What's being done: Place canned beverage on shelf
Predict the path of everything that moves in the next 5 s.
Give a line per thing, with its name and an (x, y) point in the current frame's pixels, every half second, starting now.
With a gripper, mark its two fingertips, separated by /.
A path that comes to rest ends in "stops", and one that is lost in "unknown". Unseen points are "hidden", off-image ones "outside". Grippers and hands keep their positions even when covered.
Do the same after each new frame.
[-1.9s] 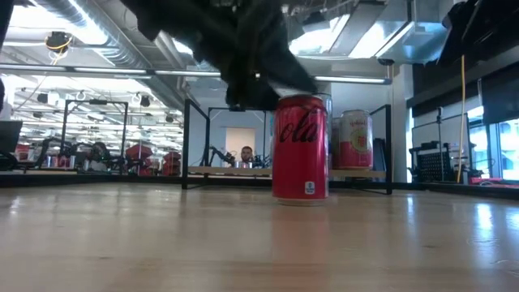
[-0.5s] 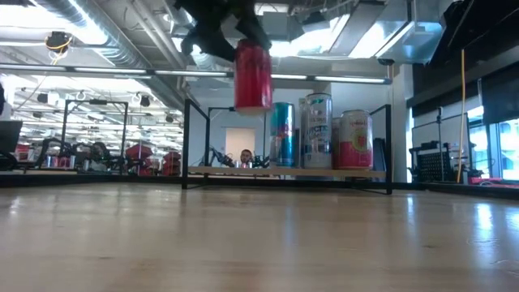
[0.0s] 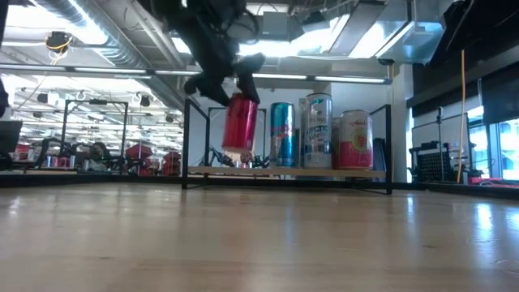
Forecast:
red Coca-Cola can: (240, 123) (246, 129) (251, 133) (251, 137) (250, 138) stops
robot's left gripper: (235, 105)/(254, 100) (241, 113)/(258, 108) (242, 112)/(259, 106) (243, 119)/(261, 113) (241, 120)/(263, 113) (243, 104)/(265, 94) (246, 36)/(261, 9) (232, 34)/outside (205, 16)/outside (200, 8)/outside outside
robot's right gripper: (453, 46)/(437, 61) (449, 51)/(436, 61) (445, 51)/(434, 60) (445, 52)/(434, 60) (445, 52)/(435, 60) (448, 53)/(436, 61) (477, 41)/(453, 63) outside outside outside outside

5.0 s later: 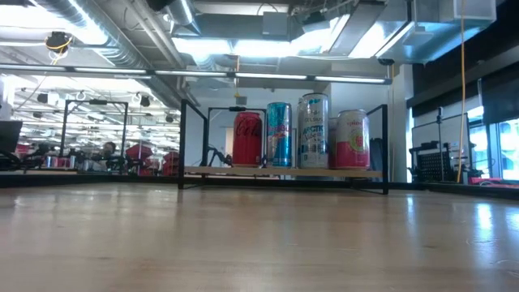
red Coca-Cola can: hidden (459, 34) (341, 116) (343, 127) (345, 138) (347, 147) (347, 147) (347, 147) (346, 147) (340, 149) (296, 124)
robot's left gripper: outside outside outside (121, 4)/outside (126, 4)/outside (204, 19)/outside (278, 49)/outside (333, 75)/(354, 29) (336, 123)/(362, 91) (324, 134)/(352, 115) (298, 89)/(319, 70)
robot's right gripper: outside outside (354, 74)/(352, 92) (364, 113)/(357, 122) (358, 99)/(350, 115) outside/(401, 17) outside outside outside outside outside

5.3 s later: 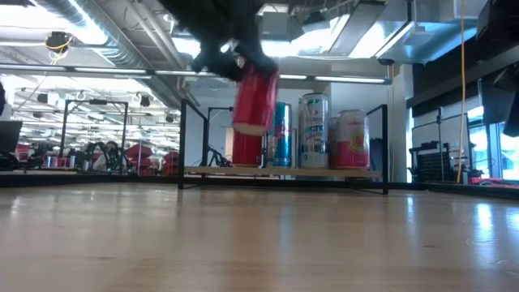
red Coca-Cola can: (255, 99) (246, 125) (248, 134) stops
robot's left gripper: (256, 80)/(273, 69) (246, 108)/(260, 104) (247, 119)/(260, 114) (244, 122)/(260, 115) (244, 95)/(259, 84) (250, 44)/(261, 14) (250, 21)/outside (249, 10)/outside outside (239, 7)/(239, 6) (202, 24)/(201, 24)
robot's right gripper: outside outside/(517, 131) outside outside/(512, 131) outside/(510, 130) (489, 97)/(470, 111) (403, 74)/(397, 82) (375, 10)/(375, 12) (399, 16)/(399, 16) (414, 45)/(414, 46) (428, 38)/(428, 39)

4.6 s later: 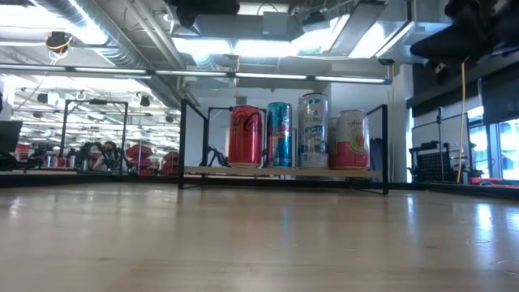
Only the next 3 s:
robot's left gripper: (238, 10)/(238, 9) (188, 31)/(187, 30) (140, 56)/(140, 55) (125, 60)/(125, 59) stops
robot's right gripper: (416, 44)/(415, 44) (426, 42)/(425, 43) (425, 45)/(425, 46) (430, 60)/(430, 61) stops

